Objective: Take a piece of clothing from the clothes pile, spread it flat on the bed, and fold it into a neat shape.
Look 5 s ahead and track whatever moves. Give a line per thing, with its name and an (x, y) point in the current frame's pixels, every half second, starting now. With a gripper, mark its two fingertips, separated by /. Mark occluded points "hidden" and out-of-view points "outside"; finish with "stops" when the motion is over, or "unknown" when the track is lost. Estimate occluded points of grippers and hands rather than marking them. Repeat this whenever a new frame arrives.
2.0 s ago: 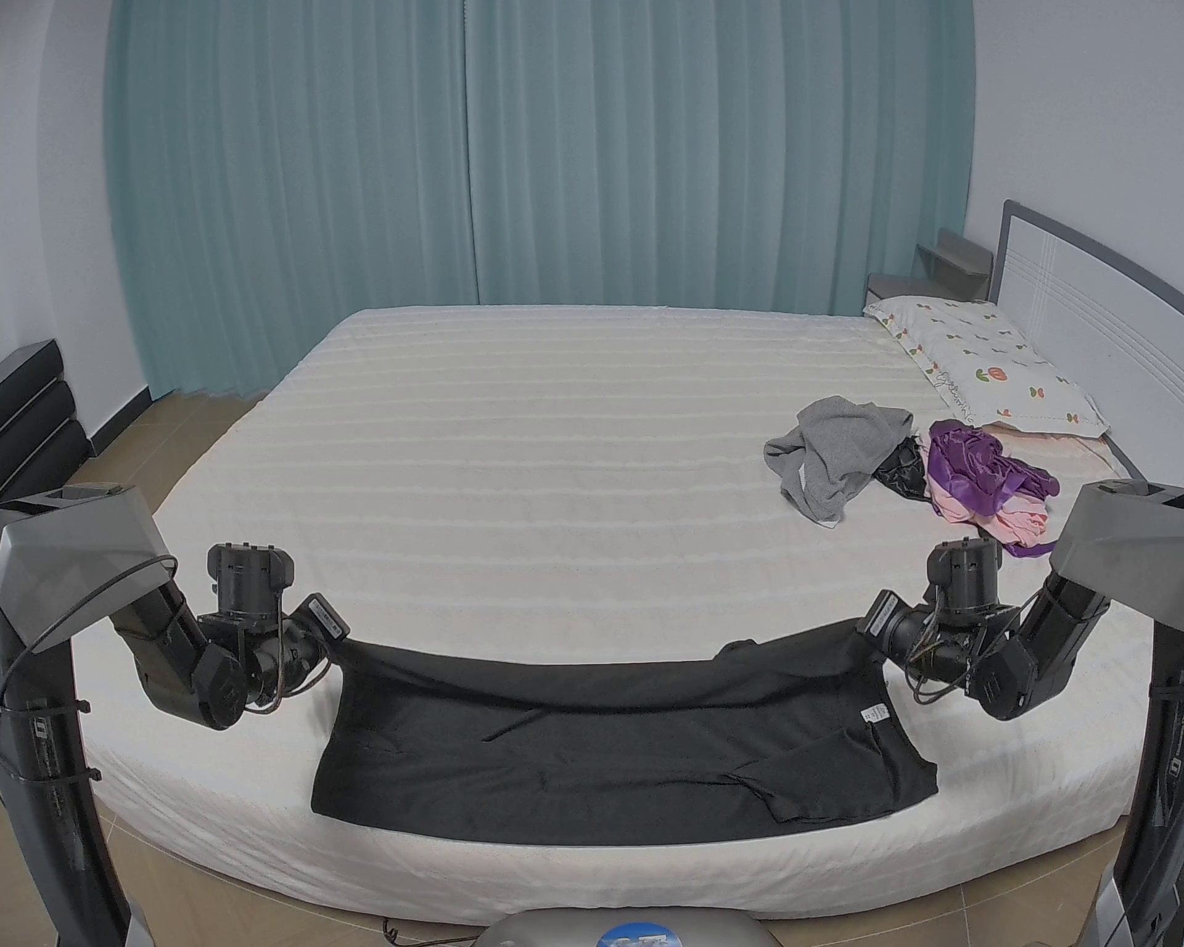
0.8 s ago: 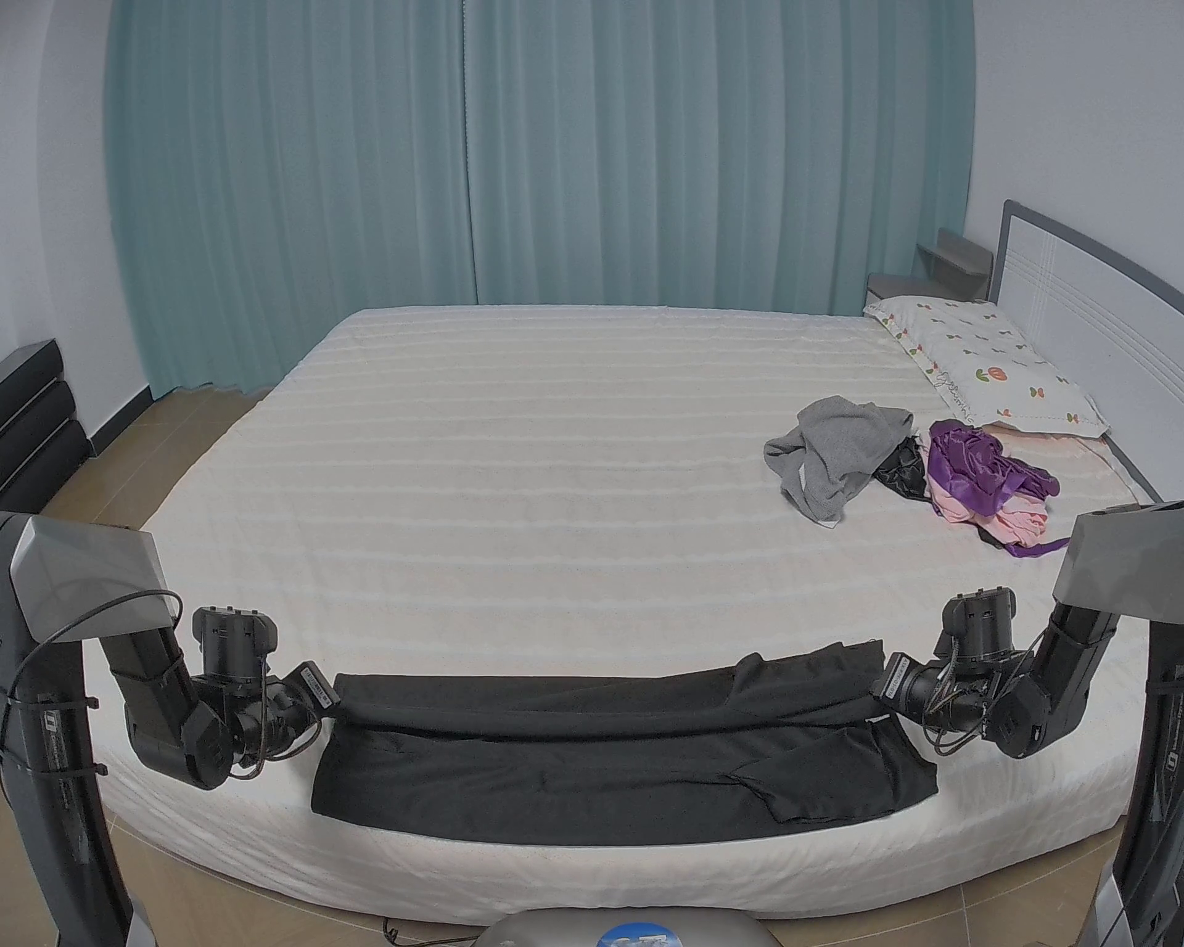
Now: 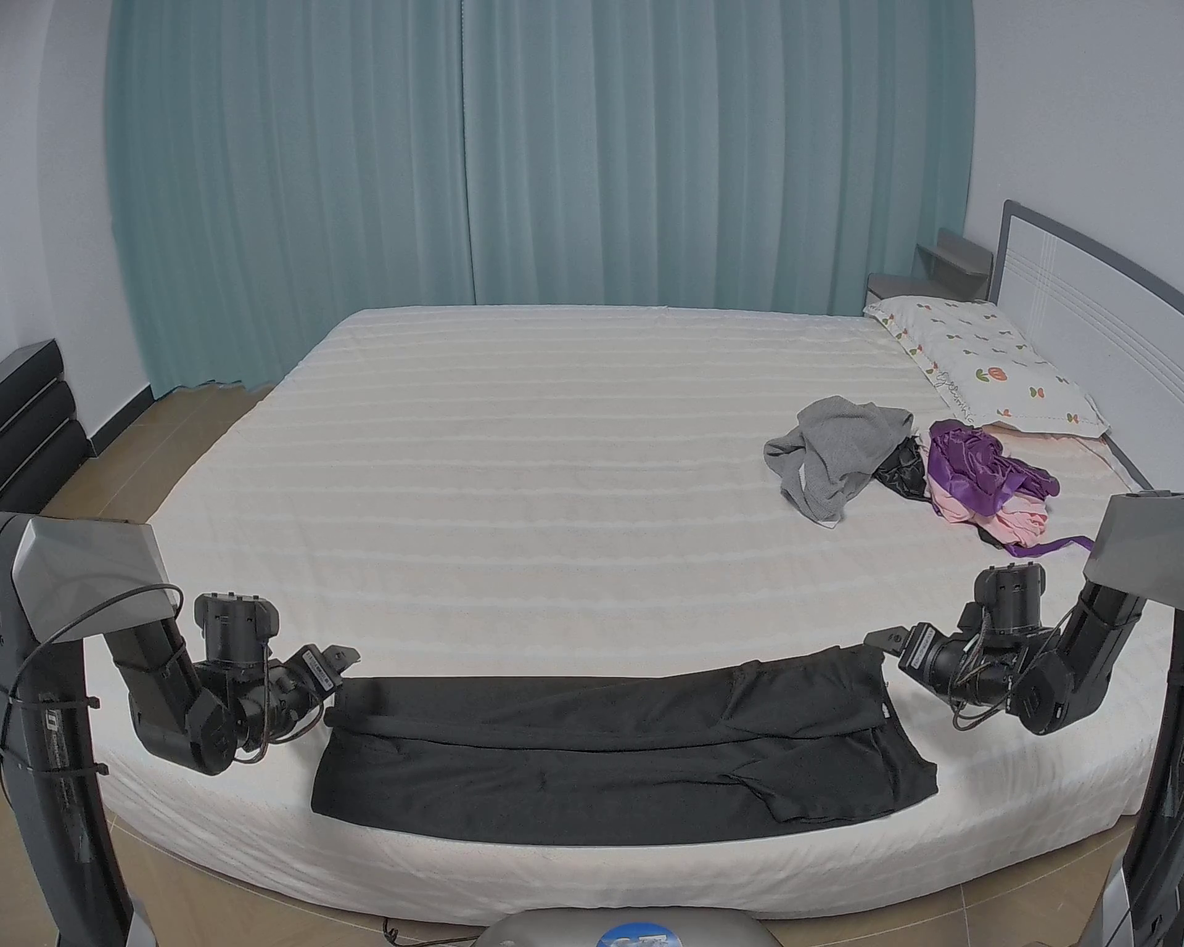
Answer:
robot's left gripper: (299, 701)/(354, 658) (323, 683)/(371, 652) (337, 664)/(340, 661) (335, 665)/(338, 662) (332, 666)/(335, 664) (312, 684)/(357, 643) (311, 687)/(361, 639) (321, 690)/(379, 655) (325, 715)/(390, 691) (334, 727)/(400, 707) (364, 728)/(369, 727)
robot's right gripper: (869, 642)/(919, 679) (865, 630)/(910, 668) (851, 631)/(897, 669) (871, 644)/(874, 646) (882, 636)/(885, 638) (860, 613)/(905, 652) (879, 624)/(924, 671) (889, 646)/(926, 696) (882, 672)/(921, 722) (880, 676)/(919, 725) (877, 684)/(917, 732)

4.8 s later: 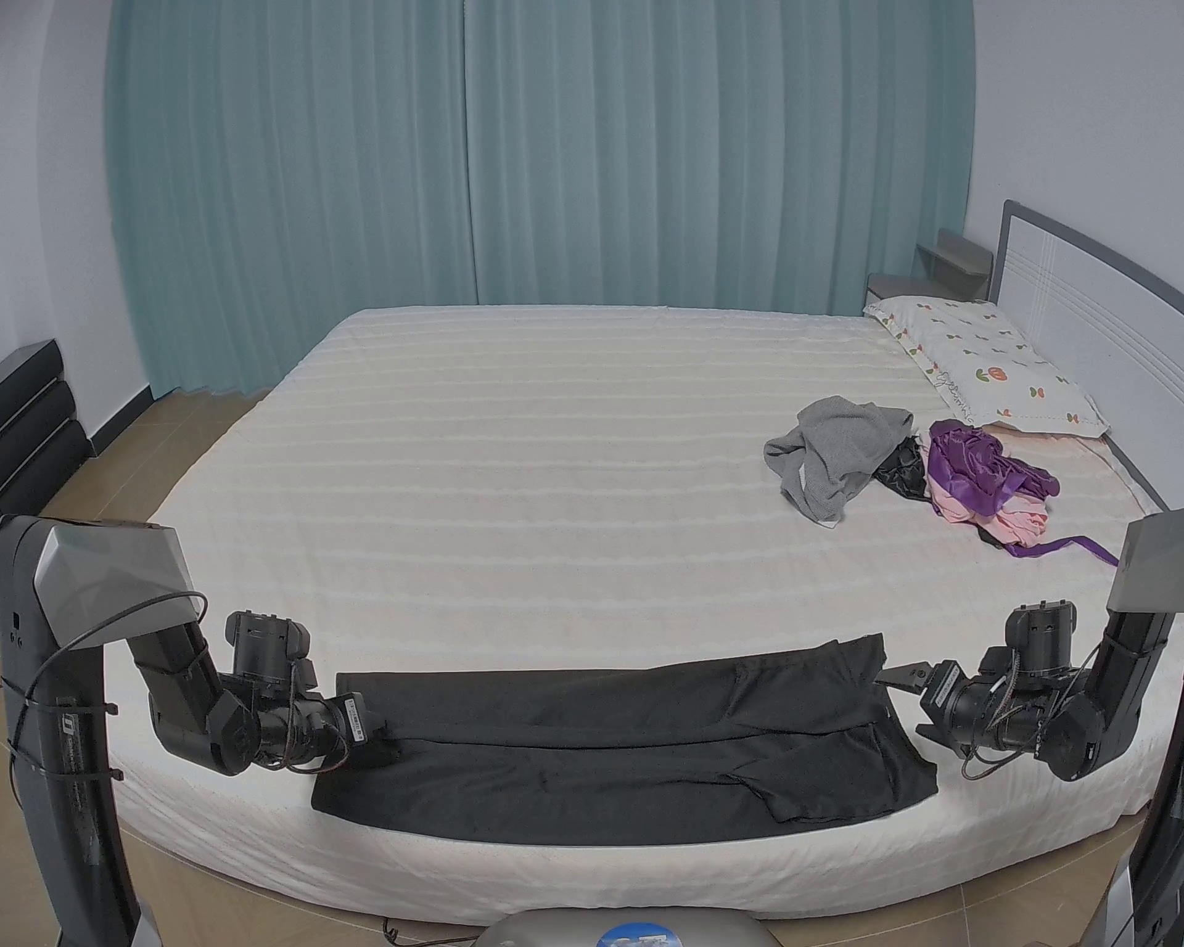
black garment: (625, 747) (625, 747) (624, 735) (623, 724) (615, 722) (590, 725) (551, 727) (501, 725) (460, 726) (441, 732) (444, 732)
robot's left gripper: (351, 730)/(382, 723) (360, 725)/(365, 724) (358, 724)/(363, 722) (362, 692)/(366, 690) (369, 686)/(373, 684) (375, 664)/(379, 662) (416, 658)/(421, 656) (482, 653)/(488, 651) (519, 649)/(525, 647) (502, 679)/(573, 654) (442, 692)/(513, 646)

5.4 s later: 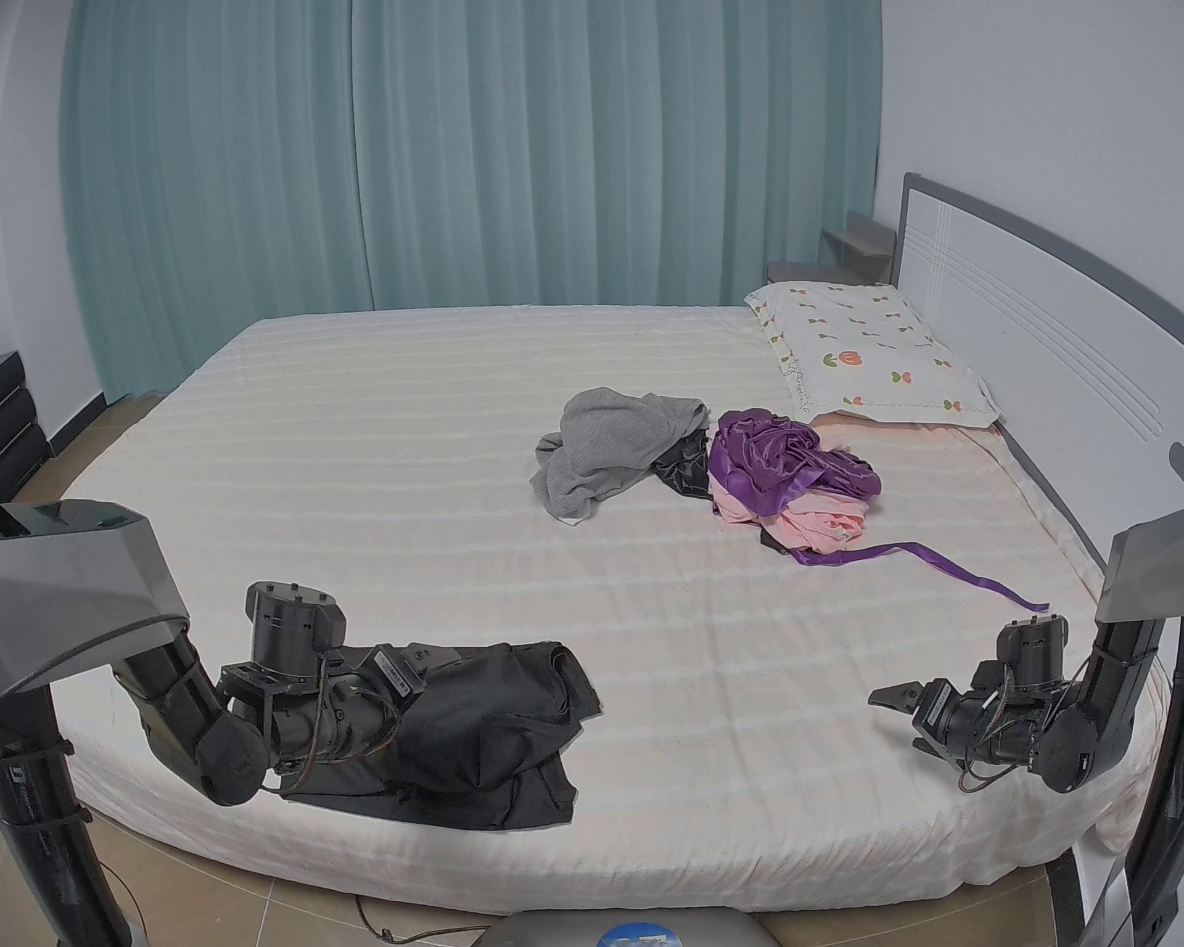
black garment: (444, 732) (473, 735) (548, 738) (631, 741) (670, 747) stops
robot's left gripper: (398, 718)/(452, 658) (393, 727)/(438, 661) (379, 722)/(421, 655) (379, 724)/(422, 658) (381, 727)/(424, 661) stops
robot's right gripper: (872, 699)/(915, 742) (832, 693)/(887, 726) (742, 709)/(814, 727) (708, 701)/(786, 710) (739, 724)/(821, 726) (816, 779)/(896, 775) (800, 742)/(869, 749) (819, 771)/(827, 772) (847, 783)/(851, 783) (813, 743)/(874, 750) (772, 661)/(829, 677)

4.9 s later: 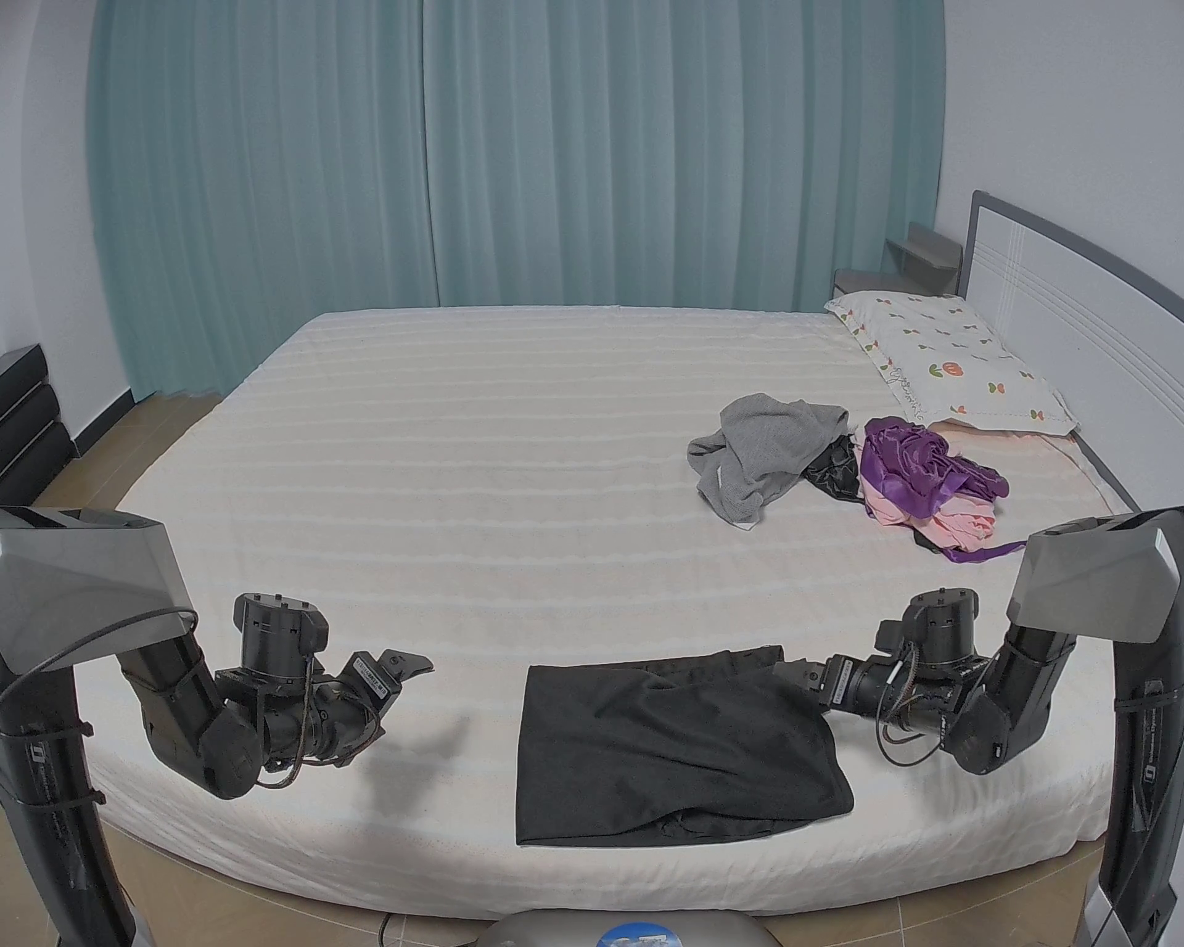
robot's left gripper: (381, 729)/(428, 667) (384, 731)/(431, 671) (432, 705)/(489, 651) (503, 668)/(569, 625) (519, 673)/(575, 642) (533, 661)/(538, 658) (527, 657)/(531, 654) (493, 678)/(559, 638) (468, 682)/(528, 632) (457, 678)/(515, 625) (457, 677)/(515, 625)
robot's right gripper: (779, 669)/(837, 685) (792, 658)/(798, 661) (815, 640)/(817, 642) (817, 639)/(820, 640) (815, 637)/(818, 638) (815, 634)/(818, 635) (807, 636)/(810, 637) (785, 631)/(837, 657) (800, 726)/(853, 739) (797, 784)/(850, 782) (842, 794)/(845, 793)

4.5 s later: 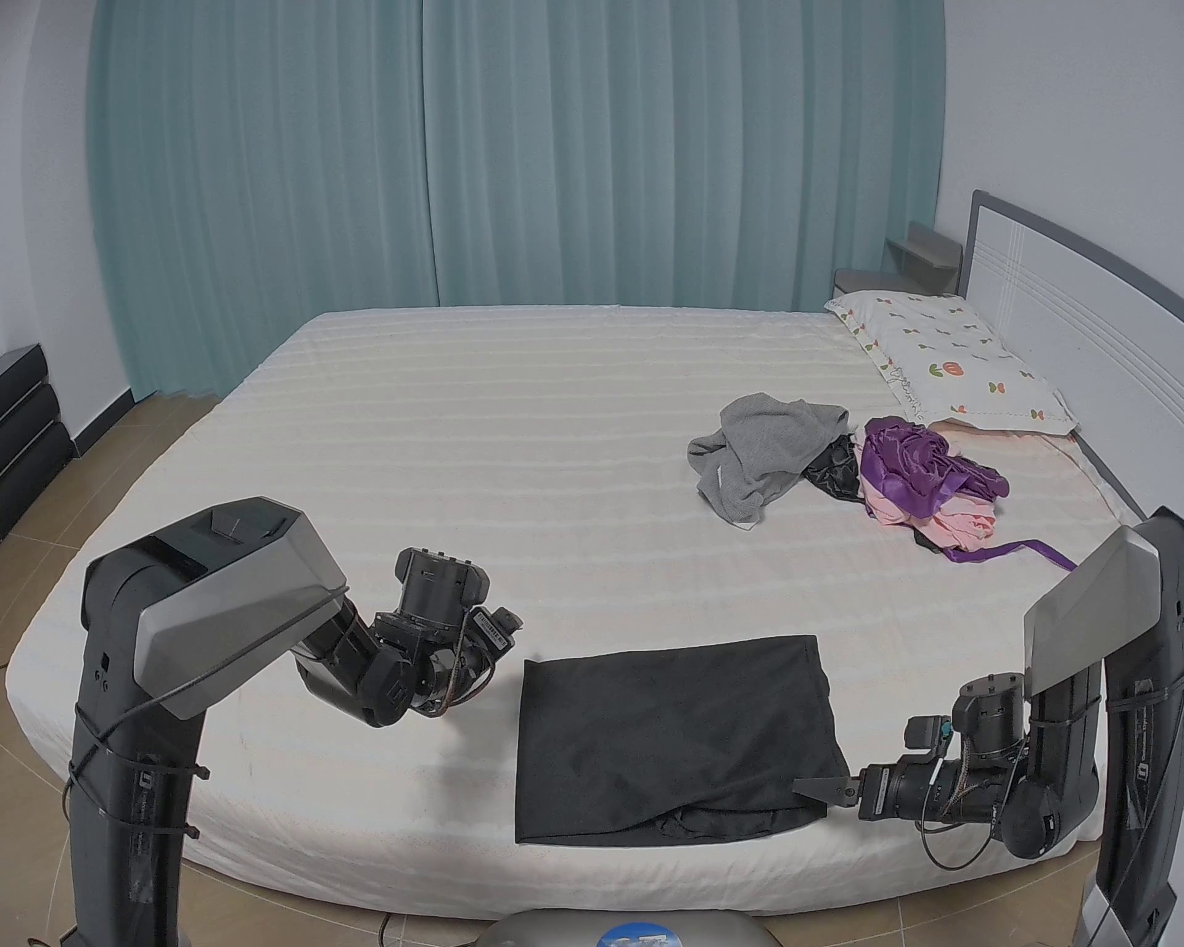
robot's left gripper: (457, 678)/(515, 625) (457, 677)/(515, 625) (457, 677)/(515, 625) (457, 677)/(515, 625) (457, 677)/(515, 624) (458, 677)/(516, 625) (458, 677)/(517, 624) (459, 677)/(517, 625) (468, 694)/(528, 643) (495, 717)/(569, 689) (504, 733)/(583, 711)
robot's right gripper: (797, 784)/(850, 782) (842, 794)/(845, 793) (854, 780)/(856, 780) (841, 793)/(877, 785) (826, 707)/(875, 713) (780, 644)/(828, 662) (811, 636)/(814, 637) (815, 635)/(820, 637) (819, 635)/(867, 662) (842, 666)/(886, 697) (839, 683)/(884, 712)

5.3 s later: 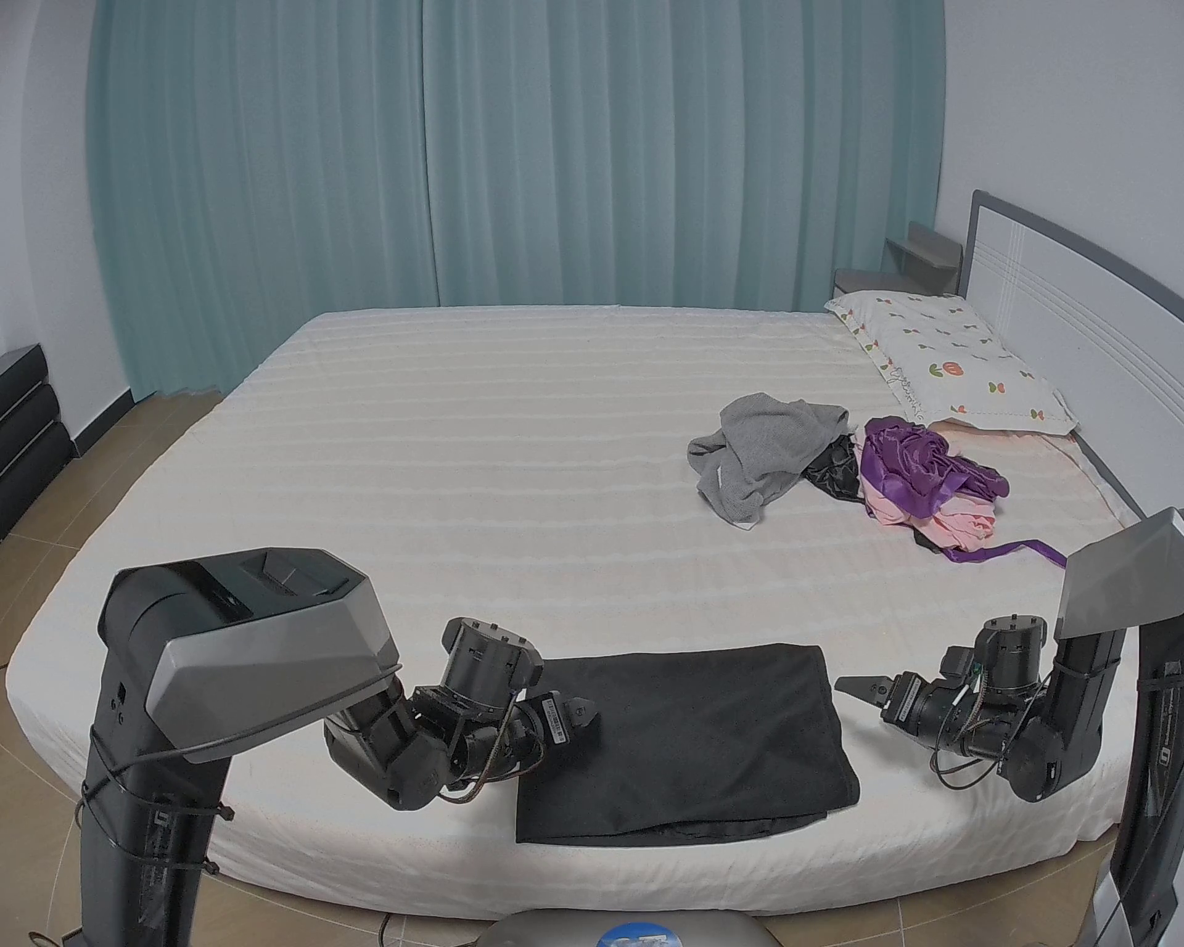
black garment: (683, 745) (682, 745) (679, 747) (676, 747) (675, 747) (664, 748) (653, 750) (651, 753) (650, 755) (660, 759) (666, 764)
robot's left gripper: (511, 732)/(589, 710) (548, 720)/(554, 718) (538, 721)/(544, 718) (530, 712)/(536, 709) (524, 717)/(530, 714) (512, 719)/(518, 716) (499, 712)/(505, 709) (496, 715)/(502, 712) (493, 725)/(498, 722) (502, 734)/(507, 731) (479, 763)/(550, 723)

